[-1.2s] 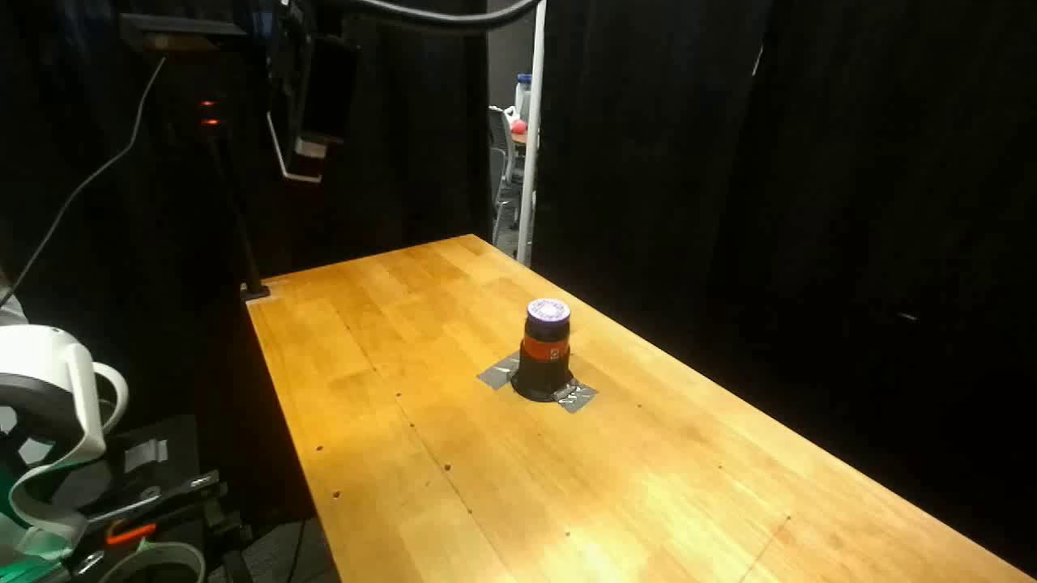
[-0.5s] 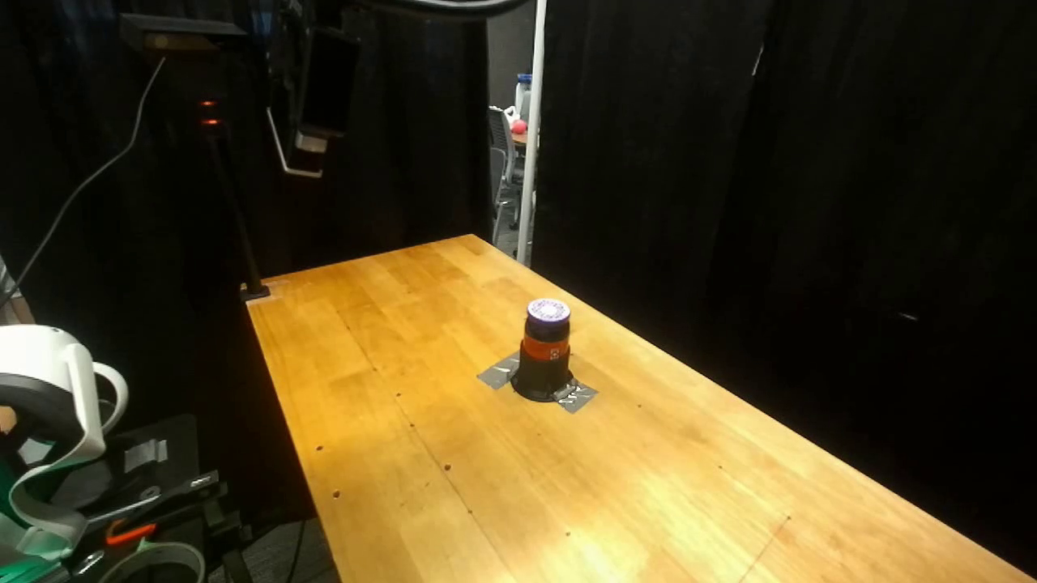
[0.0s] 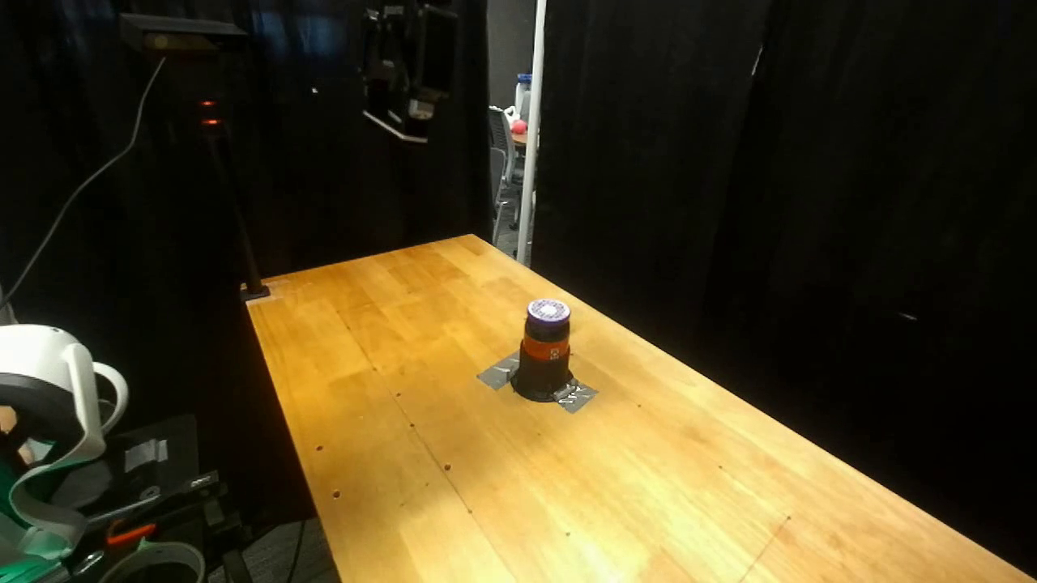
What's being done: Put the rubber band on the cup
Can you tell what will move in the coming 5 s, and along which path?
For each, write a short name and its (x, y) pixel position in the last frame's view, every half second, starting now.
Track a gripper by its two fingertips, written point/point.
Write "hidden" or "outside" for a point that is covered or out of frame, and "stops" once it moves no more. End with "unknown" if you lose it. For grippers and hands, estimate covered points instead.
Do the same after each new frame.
rubber band: (395, 126) (468, 188) (540, 250) (566, 283) (562, 297) (559, 309) (560, 312) (561, 316) (549, 324) (527, 333) (518, 343)
gripper: (417, 146)/(382, 130) (555, 193)/(512, 180) (592, 277)/(552, 256) (585, 307)/(547, 283) (578, 314)/(542, 289) (577, 328)/(542, 302) (576, 330)/(541, 304) (586, 334)/(551, 308) (565, 337)/(531, 309) (535, 346)/(504, 313) (528, 366)/(500, 330)

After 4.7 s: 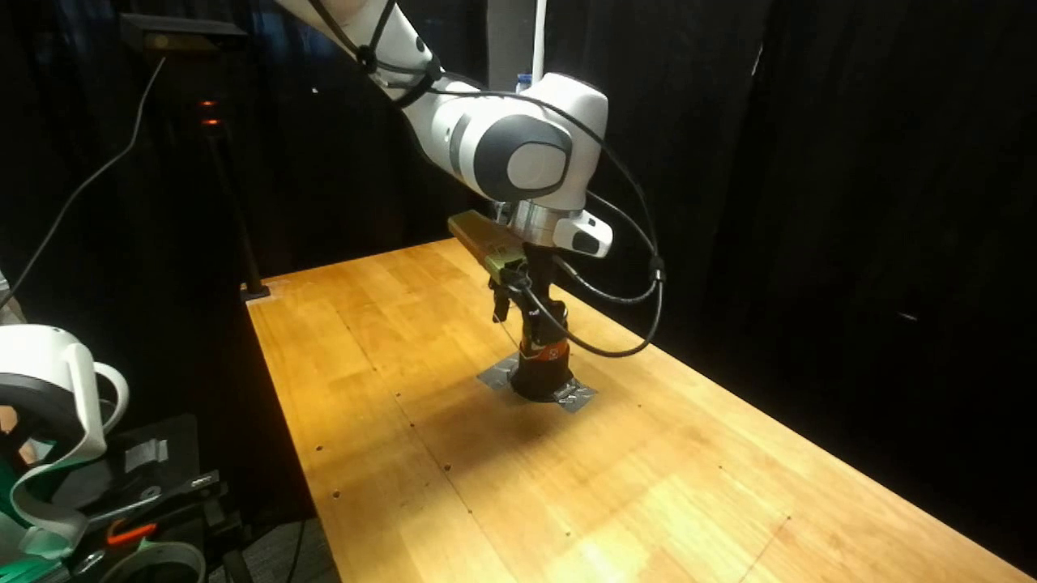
rubber band: (517, 337) (520, 347) (525, 350) (529, 351) (529, 350) (529, 348) (528, 347) (530, 340) (532, 333) (536, 328) (541, 330)
gripper: (528, 358)/(499, 323) (531, 368)/(503, 331) (542, 368)/(515, 331) (540, 378)/(515, 341) (537, 378)/(511, 344) (537, 377)/(510, 344) (530, 376)/(502, 342) (520, 372)/(498, 348) (508, 345)/(504, 342) (509, 318)/(506, 316) (523, 325)/(520, 324)

